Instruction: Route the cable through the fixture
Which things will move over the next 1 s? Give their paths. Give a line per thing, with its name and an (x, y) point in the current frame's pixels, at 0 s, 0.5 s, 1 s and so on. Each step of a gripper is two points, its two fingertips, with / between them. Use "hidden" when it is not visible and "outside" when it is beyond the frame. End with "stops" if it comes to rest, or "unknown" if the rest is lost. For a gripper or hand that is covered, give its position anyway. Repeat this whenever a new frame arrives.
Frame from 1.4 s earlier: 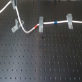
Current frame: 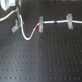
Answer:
white cable: (34, 31) (34, 30) (34, 28)
robot gripper: (19, 19)/(21, 18) (17, 20)/(19, 18) (16, 20)/(18, 19)

